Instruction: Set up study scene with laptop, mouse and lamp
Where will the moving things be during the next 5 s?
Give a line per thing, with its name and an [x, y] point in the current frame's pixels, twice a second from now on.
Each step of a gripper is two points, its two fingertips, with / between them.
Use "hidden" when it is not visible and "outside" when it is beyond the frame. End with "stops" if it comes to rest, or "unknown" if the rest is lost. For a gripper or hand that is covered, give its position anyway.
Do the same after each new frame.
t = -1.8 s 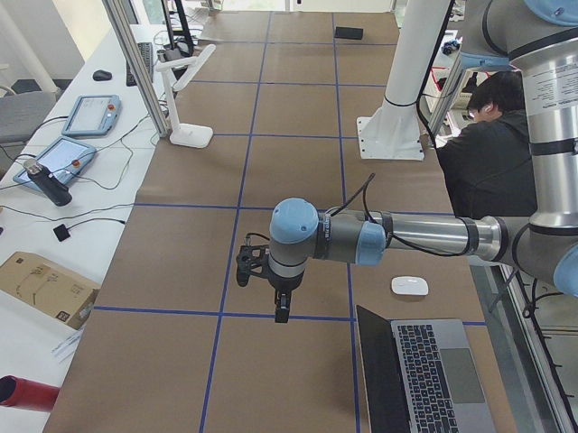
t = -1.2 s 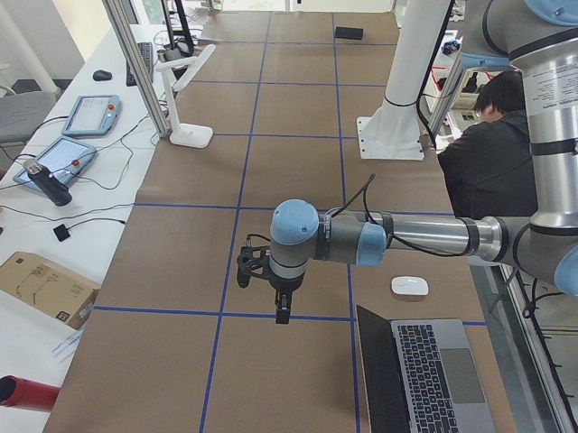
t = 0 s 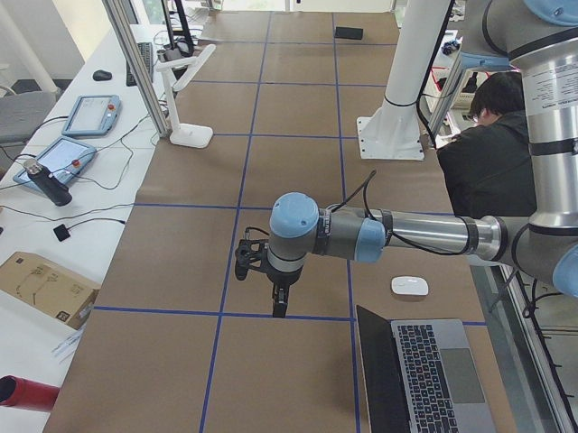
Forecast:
robot's left gripper: [277, 312]/[280, 279] [285, 319]/[285, 285] [320, 350]/[305, 314] [367, 361]/[332, 339] [378, 362]/[338, 353] [378, 369]/[339, 364] [376, 366]/[339, 363] [380, 378]/[342, 374] [386, 389]/[349, 385] [388, 390]/[356, 387] [374, 389]/[363, 388]

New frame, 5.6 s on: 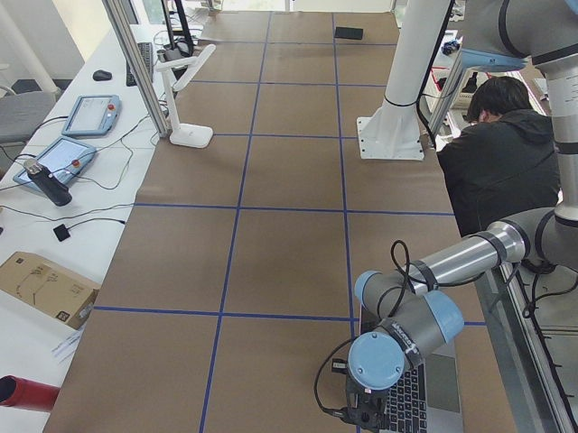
grey open laptop: [404, 378] [371, 358] [338, 339] [318, 286] [301, 227] [284, 173] [275, 163] [266, 154] [259, 152] [253, 153] [248, 155]
robot's left gripper: [364, 372]/[356, 371] [349, 354]/[346, 354] [316, 324]/[313, 324] [277, 259]/[275, 258] [258, 183]/[256, 183] [259, 141]/[257, 141] [250, 127]/[249, 127] [240, 127]/[239, 127] [231, 130]/[230, 130] [225, 130]/[224, 130] [220, 133]/[219, 133]

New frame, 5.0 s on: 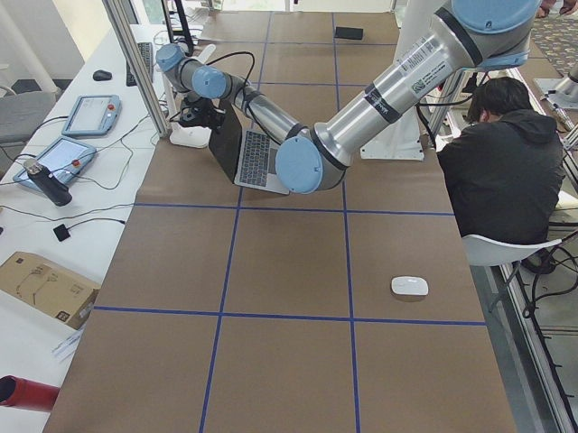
grey open laptop: [247, 155] [243, 157] [239, 158] stops
robot's left gripper: [220, 133]/[218, 133] [214, 137]/[213, 137] [209, 140]/[208, 140] [211, 137]/[210, 137] [213, 137]/[212, 137] [218, 137]/[207, 137] [219, 135]/[195, 135] [216, 133]/[192, 129] [224, 148]/[202, 136] [234, 159]/[214, 143] [244, 163]/[228, 144]
robot's right gripper: [297, 4]/outside [297, 4]/outside [297, 4]/outside [297, 4]/outside [297, 4]/outside [297, 4]/outside [296, 3]/outside [296, 3]/outside [299, 9]/[300, 5] [308, 17]/[309, 14] [319, 22]/[316, 20]

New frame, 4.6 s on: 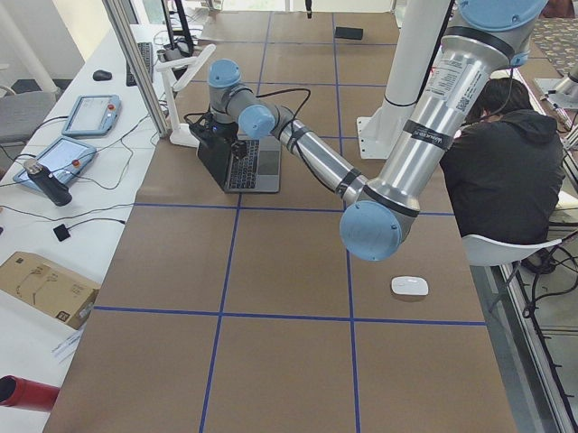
robot's left gripper: [236, 160]/[217, 144] [247, 162]/[232, 143] [253, 157]/[238, 137] [254, 152]/[240, 132] [255, 152]/[242, 133] stops
robot's right gripper: [311, 18]/[311, 15] [321, 23]/[317, 22] [329, 30]/[323, 29] [338, 32]/[332, 32] [343, 31]/[336, 32] stops

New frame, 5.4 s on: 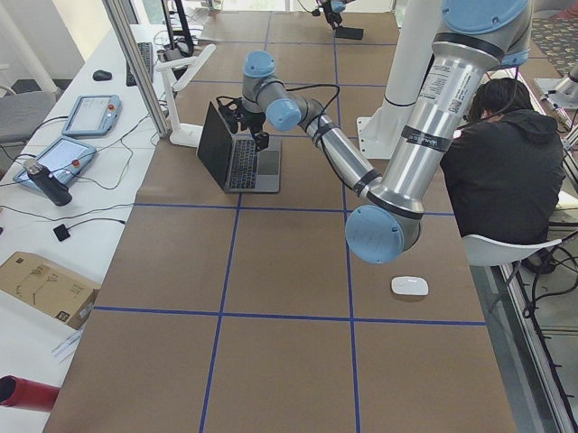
black mouse pad: [349, 32] [351, 33] [344, 31] [336, 28] [319, 31] [307, 43] [302, 61] [300, 78] [290, 88] [279, 97] [269, 106]
robot's left gripper: [258, 151]/[245, 131] [258, 150]/[245, 131] [260, 151]/[247, 131] [262, 150]/[250, 131] [267, 161]/[258, 140] [275, 182]/[270, 160] [273, 196]/[268, 174] [271, 204]/[265, 182] [270, 205]/[265, 183] stops
robot's right gripper: [343, 29]/[336, 29] [345, 30]/[340, 30] [341, 30]/[341, 30] [333, 21]/[333, 21] [318, 22]/[318, 22] [304, 34]/[304, 34] [302, 51]/[302, 51] [297, 70]/[297, 70] [281, 87]/[281, 87] [266, 97]/[266, 97] [256, 106]/[256, 106]

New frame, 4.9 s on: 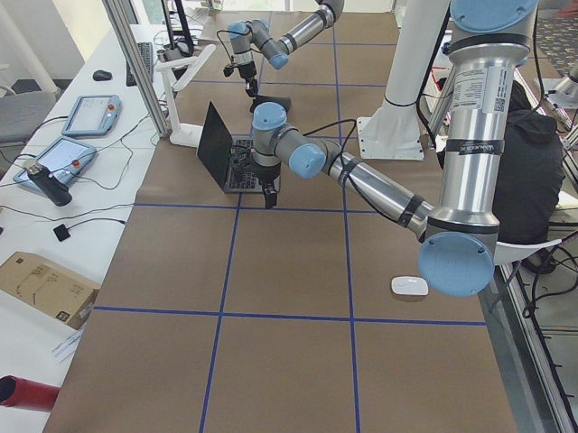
black mouse pad: [270, 105] [267, 110] [265, 115] stops
robot's left gripper: [268, 207]/[263, 186] [267, 209]/[261, 187] [265, 208]/[259, 186] [263, 207]/[258, 186] [262, 207]/[256, 186] [261, 208]/[255, 186] [264, 211]/[259, 189] [285, 236]/[281, 212] [320, 265]/[312, 240] [357, 279]/[347, 253] [375, 277]/[365, 253]
robot's right gripper: [257, 104]/[257, 104] [253, 112]/[253, 112] [249, 116]/[249, 116] [248, 117]/[248, 117] [245, 118]/[246, 114] [233, 112]/[234, 104] [233, 97]/[234, 90] [246, 77]/[250, 71] [264, 61]/[267, 53] [269, 56]/[271, 48] [269, 56]/[270, 48]

